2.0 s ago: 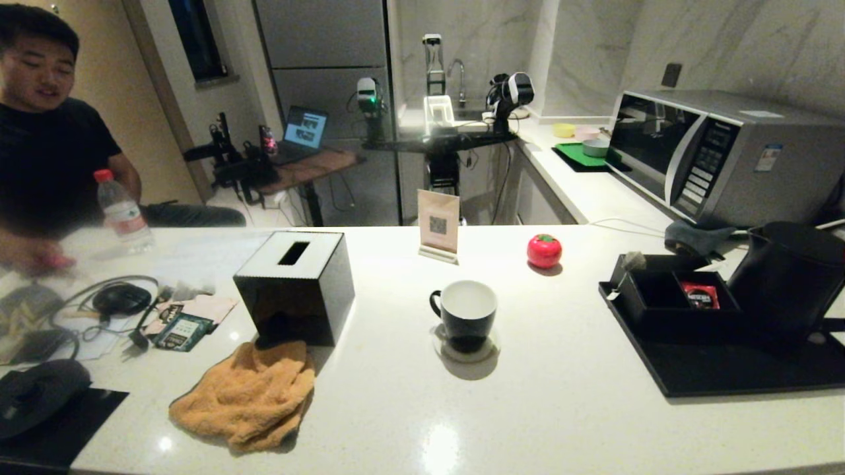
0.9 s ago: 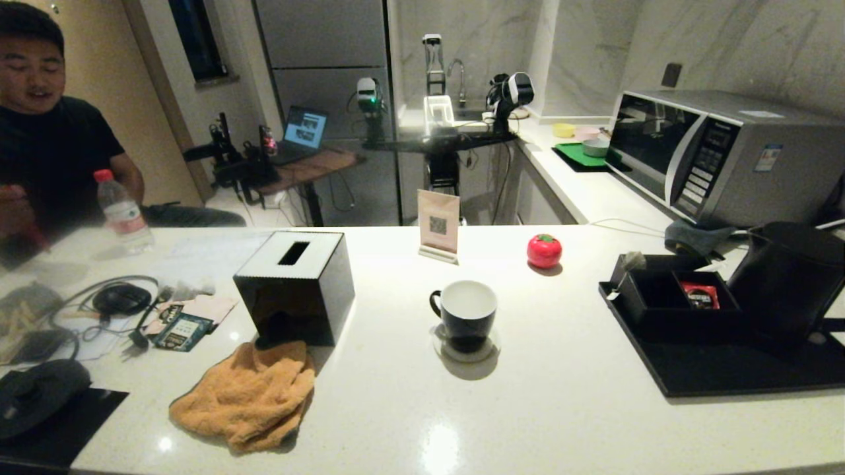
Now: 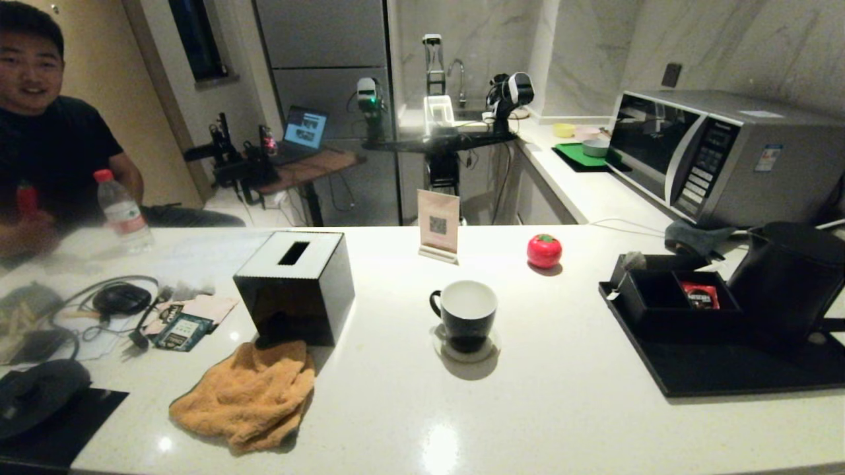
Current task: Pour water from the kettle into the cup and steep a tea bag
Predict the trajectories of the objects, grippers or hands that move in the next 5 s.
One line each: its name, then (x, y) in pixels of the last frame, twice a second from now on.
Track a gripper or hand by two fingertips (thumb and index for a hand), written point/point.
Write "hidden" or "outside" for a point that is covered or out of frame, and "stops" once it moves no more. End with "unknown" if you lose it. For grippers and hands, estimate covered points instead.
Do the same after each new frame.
black electric kettle: (794, 284) (794, 284) (782, 286) (747, 288) (701, 288) (708, 292) stops
hand on the left: (40, 216)/(53, 227) (46, 225)/(61, 236) (46, 221)/(62, 231) (37, 217)/(50, 226) (19, 211)/(32, 221) (17, 212)/(27, 222) (20, 215)/(32, 226) stops

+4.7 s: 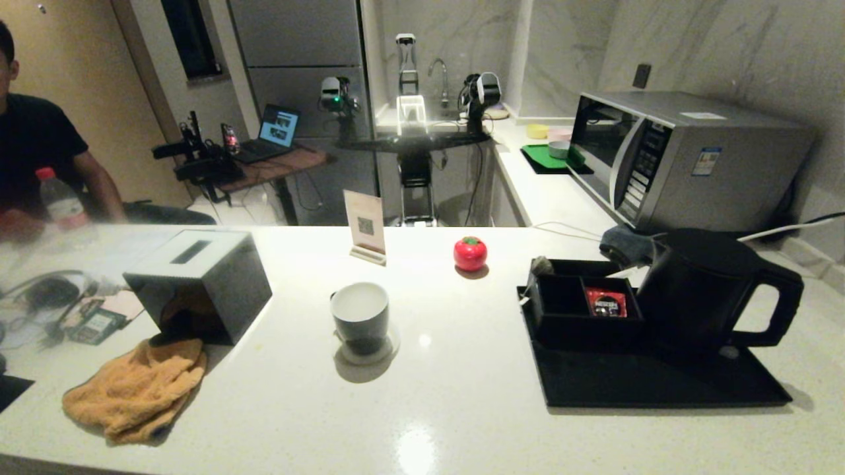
robot's right gripper: outside outside outside outside (819, 410)/outside (796, 368)/outside (775, 352)/outside (762, 331)/outside (752, 320)/(837, 343) (747, 309)/(830, 331) (741, 303)/(821, 324)

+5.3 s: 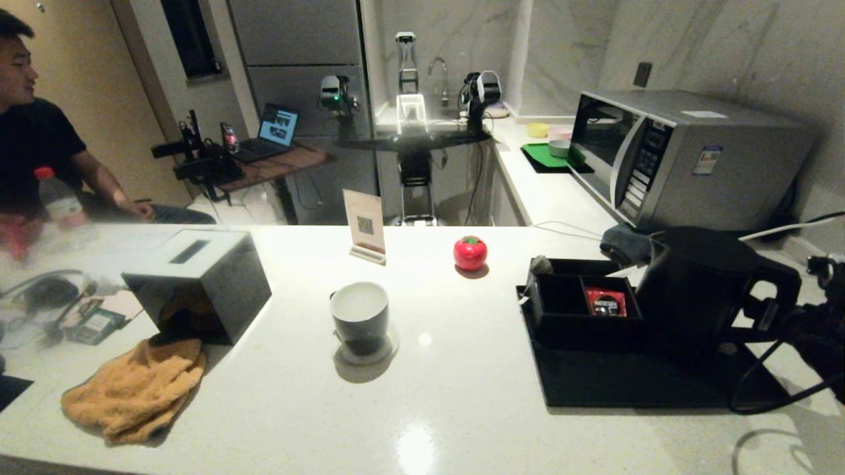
hand on the left: (24, 218)/(36, 228) (13, 204)/(17, 213) (127, 124)/(141, 128) (163, 128)/(175, 133) (200, 131)/(210, 139) (234, 135)/(242, 144) (234, 135)/(242, 144) (234, 136)/(242, 144) (235, 134)/(242, 139) (234, 126)/(239, 124) (234, 118)/(235, 110)
hand on the right: (147, 205)/(153, 214) (201, 147)/(209, 154) (191, 160)/(201, 164) (191, 159)/(201, 163) (191, 158)/(201, 163) (190, 157)/(201, 162) (190, 157)/(201, 162) (190, 157)/(201, 162) (192, 158)/(202, 162) (195, 159)/(206, 163) (199, 160)/(210, 163)
robot's right gripper: (739, 296)/(817, 318) (738, 292)/(816, 313) (740, 284)/(818, 305) (740, 282)/(818, 303) (741, 279)/(819, 301) (749, 281)/(808, 297) (769, 288)/(789, 293) (768, 287)/(788, 292) (771, 280)/(791, 286) (773, 272)/(794, 278) (778, 263)/(799, 269)

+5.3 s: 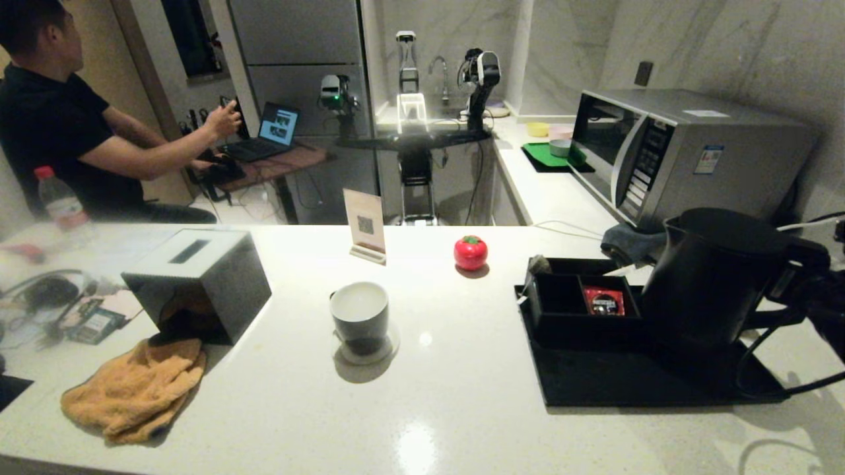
black electric kettle: (721, 280) (727, 284) (731, 284) (732, 281) (722, 282) (711, 281) (701, 280) (694, 285) (686, 291) stops
hand on the left: (234, 113)/(234, 102) (244, 104)/(246, 91) (255, 101)/(255, 89) (265, 100)/(264, 88) (276, 105)/(274, 93) (285, 110)/(285, 99) (291, 117)/(293, 107) (293, 120)/(295, 111) (295, 120)/(297, 111) (301, 115)/(302, 106) (307, 110)/(306, 100)
hand on the right: (201, 161)/(213, 164) (209, 159)/(219, 163) (212, 158)/(222, 162) (213, 157)/(224, 162) (214, 157)/(225, 161) (216, 157)/(226, 160) (216, 156)/(227, 160) (216, 156)/(228, 160) (220, 156)/(232, 160) (234, 156)/(246, 160) (248, 157)/(259, 161)
robot's right gripper: (782, 262)/(804, 268) (792, 265)/(815, 271) (809, 263)/(833, 269) (811, 258)/(834, 264) (801, 255)/(825, 260) (766, 244)/(789, 248) (759, 243)/(781, 246) (747, 247)/(768, 250) (744, 249)/(766, 252) stops

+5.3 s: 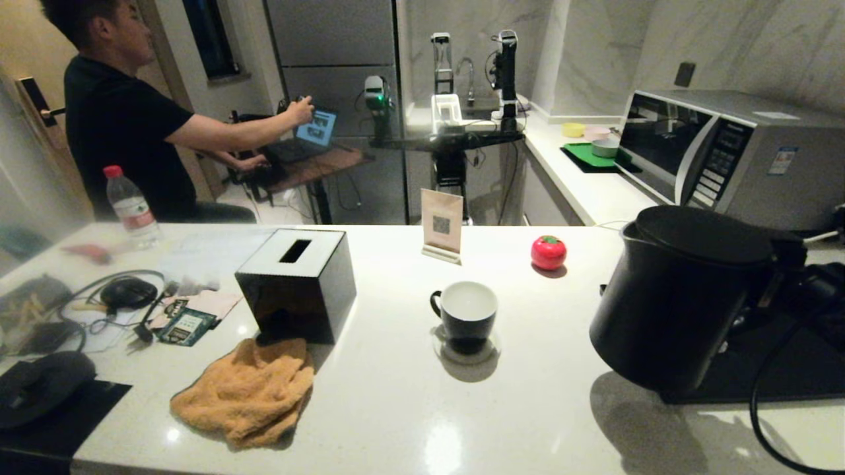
black electric kettle: (681, 296) (685, 293) (689, 291) (687, 299) (687, 290) (681, 283) (668, 281) (652, 281) (644, 282) (643, 279) (641, 273)
hand on the left: (310, 107)/(309, 98) (326, 115)/(327, 104) (342, 123)/(345, 111) (355, 125)/(353, 112) (364, 124)/(362, 111) (355, 108)/(353, 97) (355, 99)/(352, 88) (359, 95)/(357, 83) (367, 95)/(365, 84) (374, 98)/(372, 88) (377, 99)/(375, 89)
hand on the right: (255, 157)/(267, 161) (270, 143)/(280, 149) (285, 129)/(294, 136) (296, 116)/(305, 126) (303, 118)/(312, 129) (292, 111)/(300, 123) (290, 108)/(297, 119) (294, 107)/(301, 118) (302, 106)/(311, 117) (309, 107)/(318, 117) (312, 107)/(321, 117)
robot's right gripper: (743, 253)/(765, 256) (743, 255)/(765, 258) (747, 250)/(769, 253) (748, 256)/(770, 259) (746, 248)/(769, 250) (738, 233)/(761, 234) (729, 236)/(751, 235) (697, 228)/(718, 224) (686, 226)/(706, 221) (685, 220)/(705, 213) (679, 211)/(698, 203)

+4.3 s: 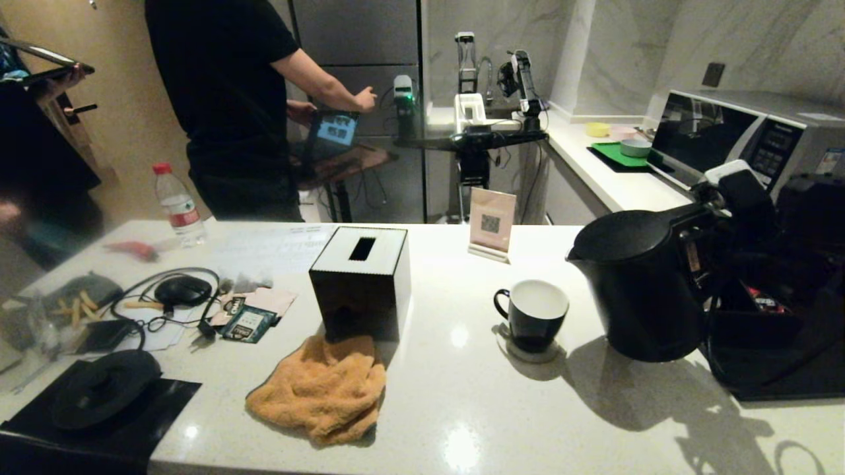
black electric kettle: (643, 282) (643, 273) (639, 273) (632, 268) (627, 265) (625, 264) (626, 263) (619, 261) stops
hand on the left: (372, 98)/(371, 87) (376, 99)/(374, 88) (378, 99)/(376, 90) (374, 95)/(372, 85) (367, 92)/(365, 82) (356, 95)/(355, 85) (350, 103)/(349, 92) (342, 111)/(342, 100) (337, 120)/(342, 116) (330, 124)/(337, 117) (330, 124)/(338, 117)
hand on the right: (308, 107)/(317, 117) (312, 107)/(321, 117) (313, 107)/(322, 117) (309, 105)/(318, 116) (302, 104)/(311, 115) (293, 104)/(300, 115) (289, 106)/(295, 117) (285, 107)/(292, 117) (288, 110)/(294, 120) stops
robot's right gripper: (686, 223)/(706, 217) (681, 212)/(700, 205) (672, 211)/(691, 203) (662, 205)/(680, 196) (654, 195)/(671, 184) (649, 194)/(665, 183) (647, 194)/(662, 182) (636, 192)/(650, 179) stops

